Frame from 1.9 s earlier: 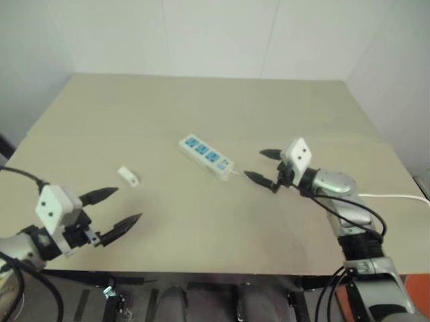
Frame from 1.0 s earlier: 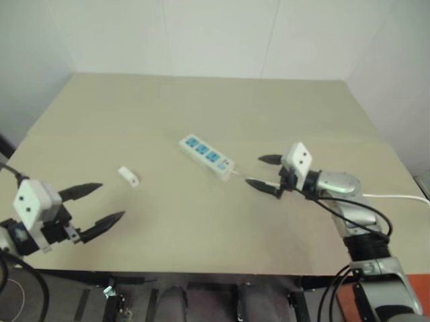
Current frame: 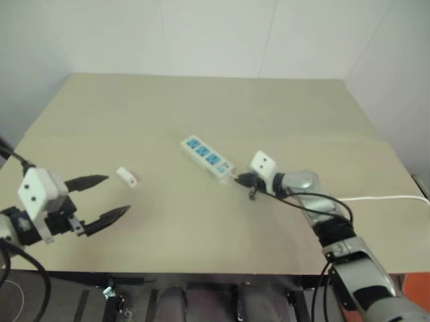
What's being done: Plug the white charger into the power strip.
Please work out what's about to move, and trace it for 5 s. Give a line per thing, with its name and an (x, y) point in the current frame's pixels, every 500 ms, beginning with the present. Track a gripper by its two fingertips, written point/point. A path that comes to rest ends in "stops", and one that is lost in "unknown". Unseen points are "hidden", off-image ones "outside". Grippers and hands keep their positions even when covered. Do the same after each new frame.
white power strip with blue sockets: (208, 158) (209, 169) (210, 170) (209, 171) (207, 171) (206, 172) (199, 174) (191, 175) (187, 188) (183, 207) (181, 212)
white charger: (127, 177) (125, 178) (125, 178) (125, 178) (124, 178) (124, 178) (117, 182) (110, 185) (107, 186) stops
left gripper: (109, 177)/(131, 205) (114, 176)/(136, 205) (116, 178)/(137, 208) (117, 180)/(137, 210) (118, 182)/(137, 211) (118, 183)/(138, 213) (116, 183)/(136, 213) (115, 183)/(134, 213) (110, 184)/(129, 216) (102, 184)/(122, 216) (94, 178)/(112, 212)
right gripper: (237, 176)/(234, 179) (237, 176)/(233, 185) (230, 169)/(218, 184) (227, 166)/(211, 184) (227, 170)/(212, 189) (227, 174)/(213, 193) (218, 173)/(204, 190) (209, 172)/(196, 188) (206, 180)/(196, 199) (203, 194)/(199, 219) (201, 197)/(198, 224)

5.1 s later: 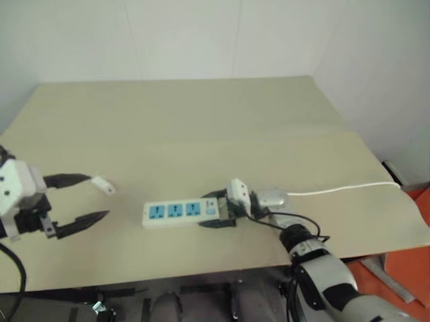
white power strip with blue sockets: (181, 213) (179, 210) (180, 208) (180, 207) (181, 205) (184, 203) (184, 203) (185, 203) (183, 207) (181, 210) (181, 211)
white charger: (103, 185) (101, 187) (103, 186) (104, 185) (105, 185) hidden hidden (125, 176) (151, 161) (173, 163) (191, 191)
left gripper: (92, 177)/(110, 211) (89, 146)/(86, 182) (99, 157)/(85, 187) (108, 168)/(84, 192) (116, 179)/(91, 199) (120, 183)/(99, 201) (121, 184)/(110, 195) (132, 178)/(124, 187) (159, 153)/(159, 166) (178, 148)/(185, 164) (196, 178)/(202, 193)

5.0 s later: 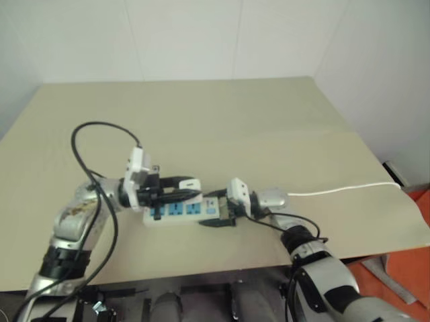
white charger: (191, 191) (191, 195) (192, 199) (192, 203) (192, 204) (193, 203) (193, 206) stops
left gripper: (196, 178)/(202, 193) (197, 183)/(202, 197) (198, 188)/(202, 202) (198, 193)/(202, 206) (198, 193)/(202, 207) (199, 193)/(203, 206) (198, 195)/(203, 209) (198, 198)/(202, 211) (196, 200)/(200, 216) (198, 196)/(200, 225) (191, 176)/(191, 210)

